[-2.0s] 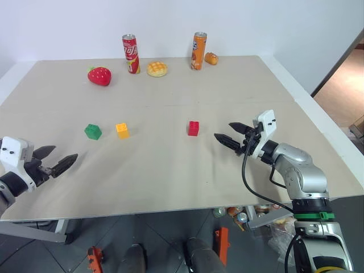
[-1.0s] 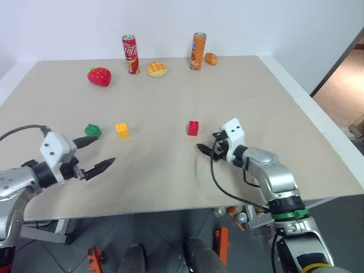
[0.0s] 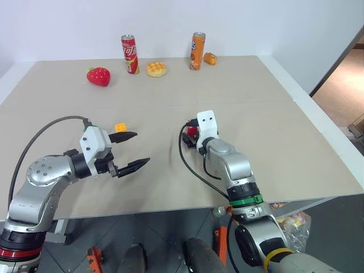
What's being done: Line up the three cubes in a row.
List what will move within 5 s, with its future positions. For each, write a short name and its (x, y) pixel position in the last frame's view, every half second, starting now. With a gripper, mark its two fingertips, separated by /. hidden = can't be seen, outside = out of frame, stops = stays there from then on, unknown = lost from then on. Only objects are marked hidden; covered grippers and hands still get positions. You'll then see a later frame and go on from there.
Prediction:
red cube: (193, 129) (194, 128) (190, 124) (195, 134) (191, 151) (189, 158) (188, 159) (189, 159) (192, 159) stops
left gripper: (138, 134)/(150, 158) (136, 133)/(149, 156) (138, 130)/(151, 154) (130, 142)/(139, 167) (127, 142)/(136, 167) (124, 140)/(135, 164) (119, 138)/(131, 161) (96, 136)/(112, 151) (57, 146)/(80, 149) (75, 137)/(96, 144) (89, 131)/(110, 135)
right gripper: (199, 128)/(183, 133) (200, 128)/(188, 130) (196, 123)/(185, 129) (197, 131)/(191, 142) (193, 147)/(189, 159) (191, 152)/(188, 166) (192, 149)/(191, 169) (201, 138)/(202, 159) (176, 106)/(171, 130) (173, 118)/(167, 141) (175, 118)/(168, 141)

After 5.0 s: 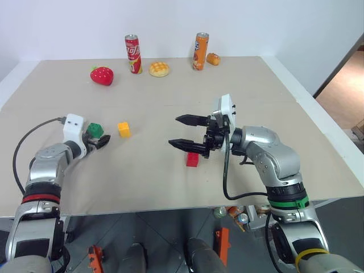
green cube: (95, 131) (94, 131) (95, 93) (142, 131) (160, 157) (164, 157) stops
left gripper: (89, 131)/(110, 135) (90, 130)/(104, 132) (93, 94)/(107, 97) (142, 130)/(150, 139) (158, 151)/(165, 164) (163, 151)/(168, 165) (160, 151)/(161, 171) (139, 151)/(140, 171) (100, 123)/(117, 135) (104, 129)/(120, 139) (114, 129)/(128, 139)
right gripper: (175, 118)/(168, 141) (178, 118)/(170, 140) (184, 126)/(177, 148) (204, 131)/(198, 154) (205, 132)/(199, 155) (207, 133)/(200, 156) (206, 131)/(199, 154) (202, 127)/(195, 151) (195, 122)/(187, 144) (193, 122)/(185, 144) (191, 122)/(183, 146)

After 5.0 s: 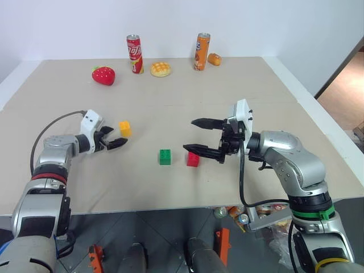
yellow cube: (125, 129) (125, 127) (125, 126) (127, 123) (127, 123) (127, 123) (127, 123) (130, 123) (135, 123) (132, 120) (128, 112)
left gripper: (114, 129)/(128, 139) (118, 129)/(128, 136) (121, 129)/(127, 133) (123, 130)/(128, 132) (121, 130)/(131, 133) (119, 130)/(135, 133) (117, 127)/(134, 130) (121, 126)/(138, 129) (127, 124)/(145, 126) (126, 122)/(139, 123) (123, 114)/(135, 115)

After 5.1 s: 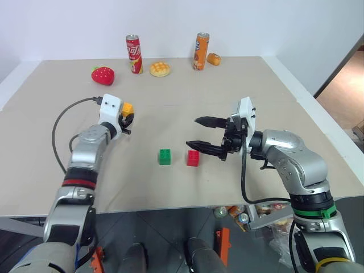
yellow cube: (127, 110) (131, 126) (136, 138) (139, 148) (140, 155) (139, 155) (139, 155) (138, 156) (135, 156) stops
left gripper: (122, 111)/(134, 113) (128, 126)/(139, 131) (133, 136)/(142, 145) (138, 145)/(145, 155) (138, 152)/(144, 163) (137, 152)/(143, 163) (137, 153)/(143, 163) (136, 153)/(142, 164) (133, 152)/(139, 164) (133, 154)/(139, 165) (135, 151)/(139, 166)
right gripper: (195, 120)/(186, 142) (195, 122)/(187, 144) (195, 123)/(188, 146) (197, 125)/(189, 148) (197, 126)/(189, 148) stops

